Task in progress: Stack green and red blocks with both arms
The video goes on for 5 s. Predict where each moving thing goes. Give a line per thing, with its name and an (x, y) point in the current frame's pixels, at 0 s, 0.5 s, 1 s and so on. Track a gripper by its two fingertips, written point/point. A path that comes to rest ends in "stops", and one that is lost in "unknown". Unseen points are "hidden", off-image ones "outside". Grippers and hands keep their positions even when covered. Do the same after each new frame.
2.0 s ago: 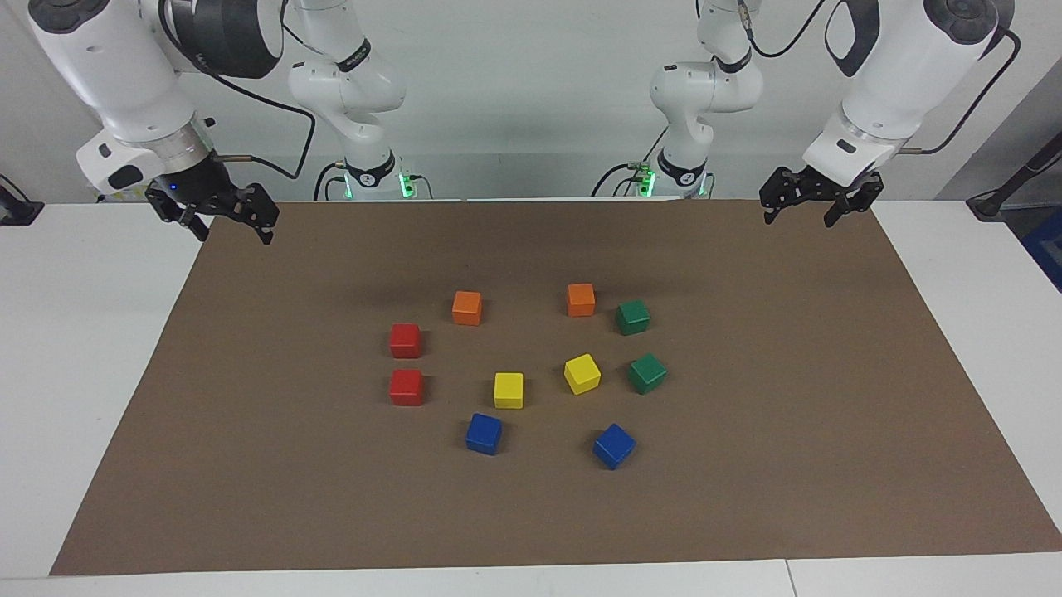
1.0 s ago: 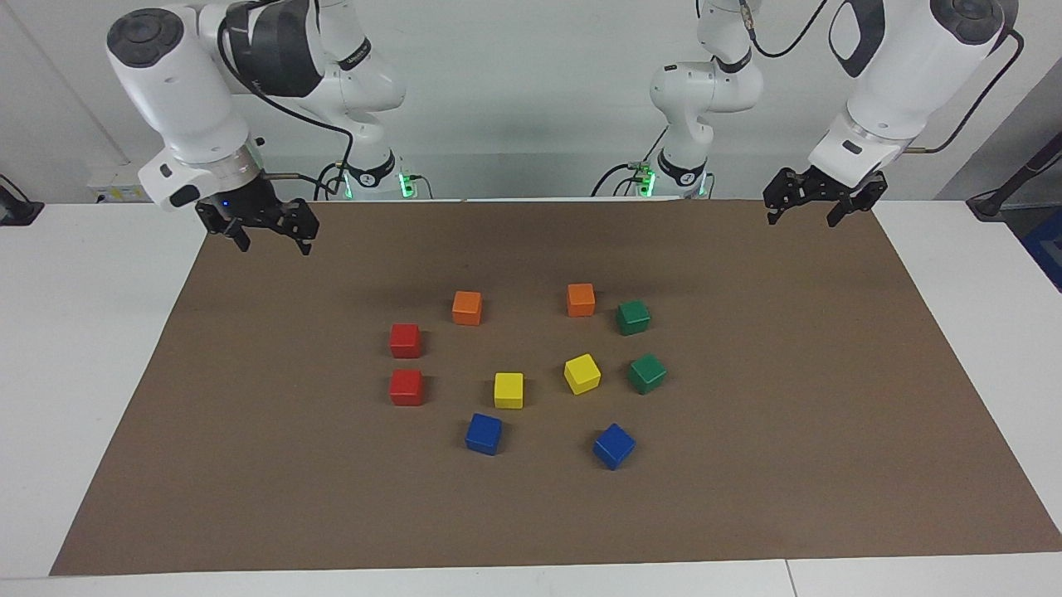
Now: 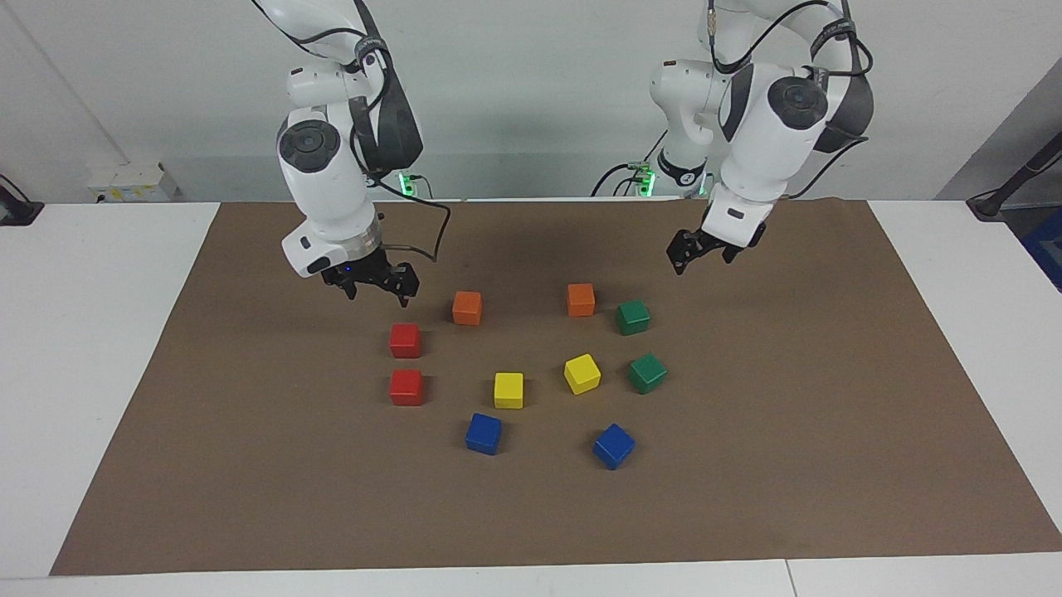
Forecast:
red block: (405, 340) (405, 340) (405, 340) (405, 340) (405, 340) (399, 342) (321, 352) (272, 357) (283, 360) stops
green block: (632, 317) (632, 317) (632, 317) (632, 317) (635, 318) (692, 324) (755, 330) (782, 339) stops
robot's left gripper: (674, 274)/(718, 263) (645, 298)/(685, 286) (620, 313)/(659, 302) (612, 324)/(649, 310) (617, 324)/(639, 316) (674, 326)/(698, 320) (745, 331)/(770, 329) (766, 339)/(792, 337) (777, 343)/(802, 342) (775, 344)/(799, 341) (769, 344)/(793, 340)
robot's right gripper: (358, 300)/(406, 307) (369, 311)/(414, 318) (379, 318)/(423, 323) (388, 327)/(432, 331) (387, 332)/(430, 335) (392, 337)/(419, 339) (323, 346)/(351, 346) (261, 353)/(289, 349) (271, 356)/(299, 352) stops

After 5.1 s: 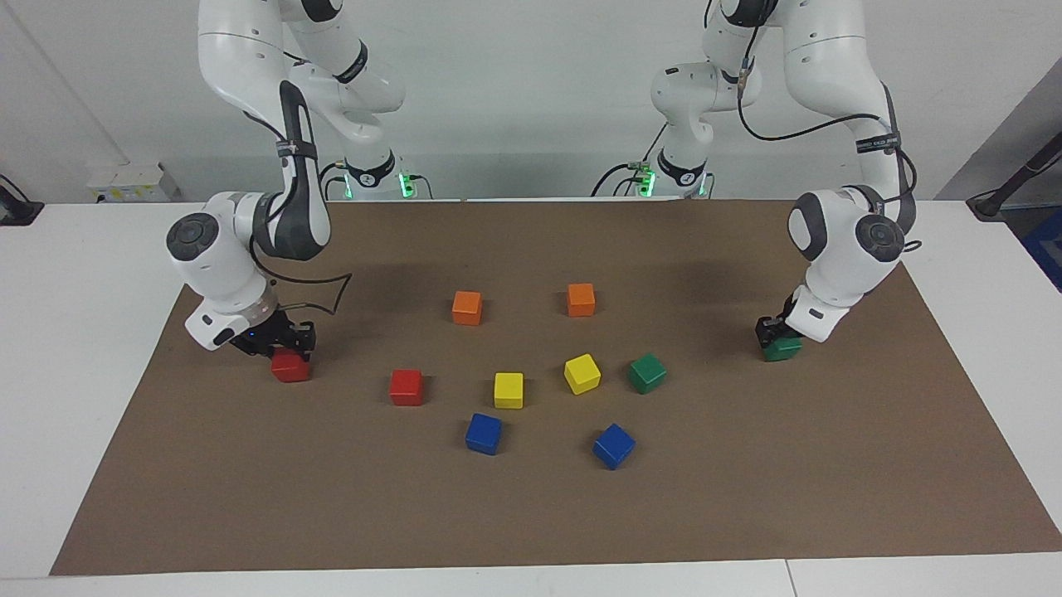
red block: (407, 388) (407, 388) (407, 388) (407, 388) (407, 388) (407, 388) (407, 388) (407, 388) (408, 388) (402, 386) (340, 368)
green block: (647, 373) (647, 373) (647, 373) (647, 373) (647, 373) (647, 373) (647, 373) (647, 373) (650, 369) (695, 338) (743, 331)
robot's left gripper: (767, 344)/(791, 340) (761, 345)/(799, 339) (743, 348)/(782, 335) (658, 348)/(692, 325) (641, 378)/(674, 352) (638, 386)/(671, 362) (636, 388)/(668, 364) (635, 390)/(667, 366) (641, 385)/(660, 369) (684, 351)/(706, 339) (774, 318)/(801, 315)
robot's right gripper: (279, 360)/(305, 358) (274, 359)/(310, 356) (276, 355)/(324, 353) (319, 353)/(373, 349) (347, 367)/(401, 365) (361, 369)/(412, 375) (368, 382)/(416, 392) (381, 387)/(427, 395) (387, 387)/(432, 390) (389, 388)/(416, 389) (295, 368)/(326, 367)

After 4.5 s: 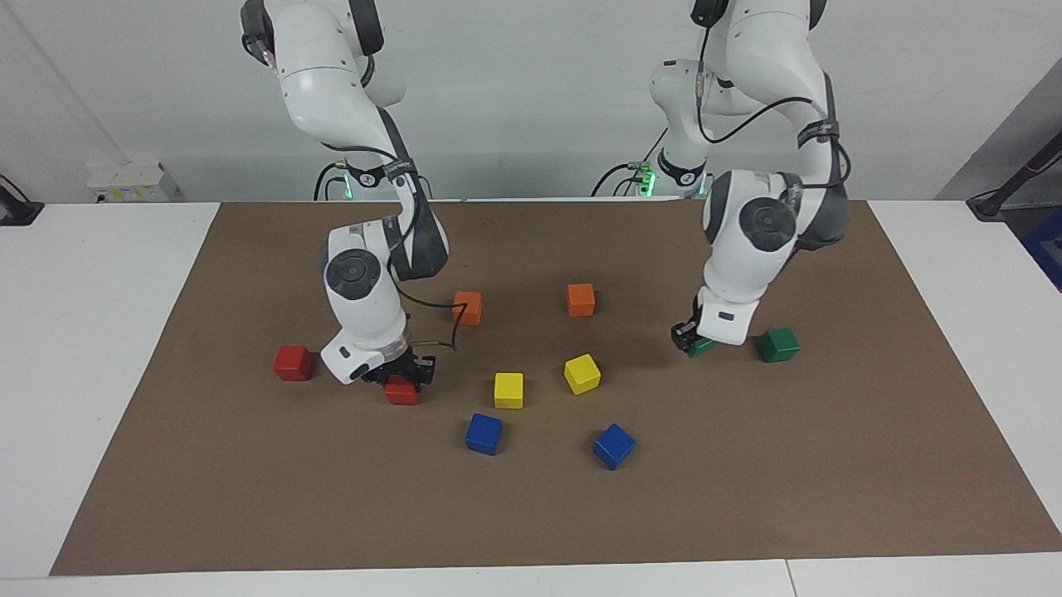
red block: (402, 386) (340, 368) (279, 350) stops
green block: (695, 338) (743, 331) (792, 323) stops
robot's left gripper: (684, 351)/(706, 339) (774, 318)/(801, 315) (779, 327)/(805, 326) (779, 328)/(804, 325) (777, 330)/(802, 327) (777, 331)/(801, 328) (776, 332)/(800, 329) (775, 332)/(801, 329) (771, 328)/(814, 323) (803, 277)/(851, 272) (812, 236)/(862, 231)
robot's right gripper: (389, 388)/(416, 389) (295, 368)/(326, 367) (269, 351)/(299, 351) stops

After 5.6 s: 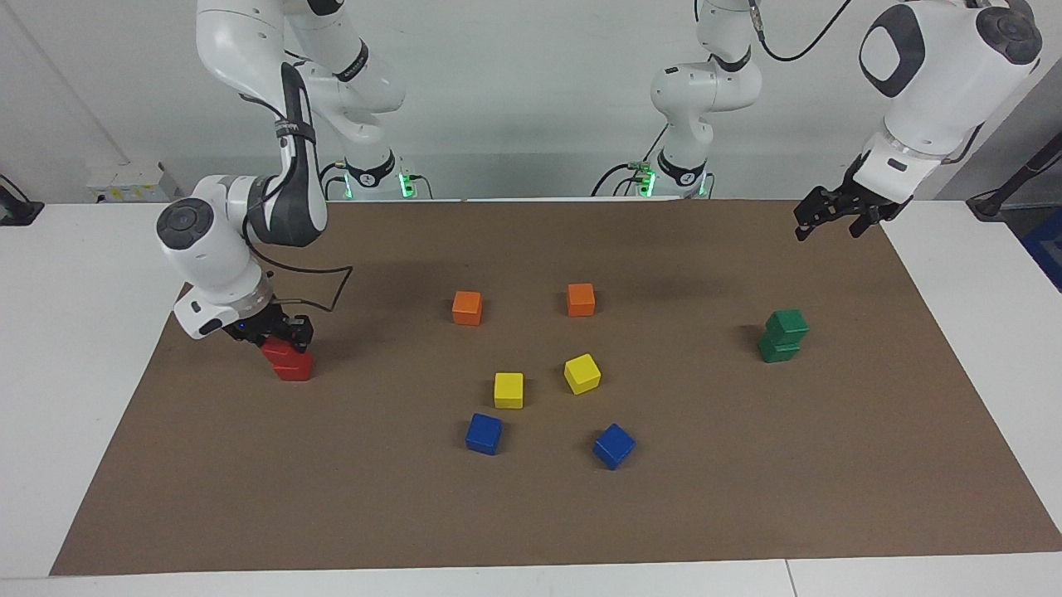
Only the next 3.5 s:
robot's left gripper: (801, 236)/(852, 232) (800, 234)/(850, 231) (799, 227)/(851, 224) (783, 222)/(837, 222) stops
robot's right gripper: (263, 346)/(304, 349) (257, 347)/(305, 349) (263, 321)/(318, 320) (234, 261)/(293, 260) (219, 226)/(281, 227) (216, 231)/(276, 231) (213, 230)/(273, 231) (207, 230)/(267, 232)

